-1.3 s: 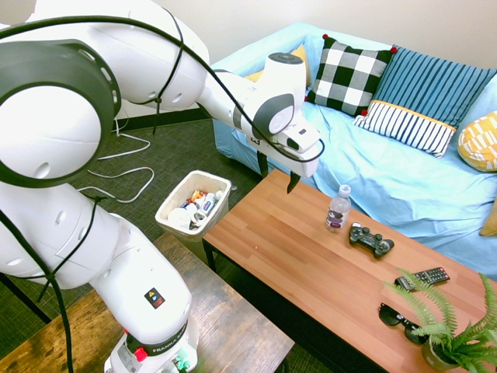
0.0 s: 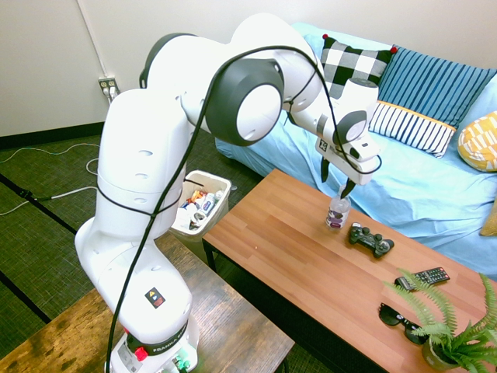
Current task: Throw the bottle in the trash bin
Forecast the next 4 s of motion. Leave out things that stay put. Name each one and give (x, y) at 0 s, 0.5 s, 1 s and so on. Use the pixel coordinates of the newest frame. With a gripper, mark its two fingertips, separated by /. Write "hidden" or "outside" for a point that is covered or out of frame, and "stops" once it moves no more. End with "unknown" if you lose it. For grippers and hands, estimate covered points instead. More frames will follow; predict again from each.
clear plastic bottle with purple label: (339, 209) (339, 209) (339, 209) (339, 209) (339, 210) (329, 195) (297, 170) (244, 167) (206, 166)
gripper: (344, 198)/(327, 182) (353, 206)/(337, 190) (352, 208)/(337, 192) (352, 208)/(337, 191) (349, 204)/(340, 195) (347, 196)/(342, 190) (294, 151)/(288, 146) (224, 141)/(218, 138) (197, 156)/(191, 154)

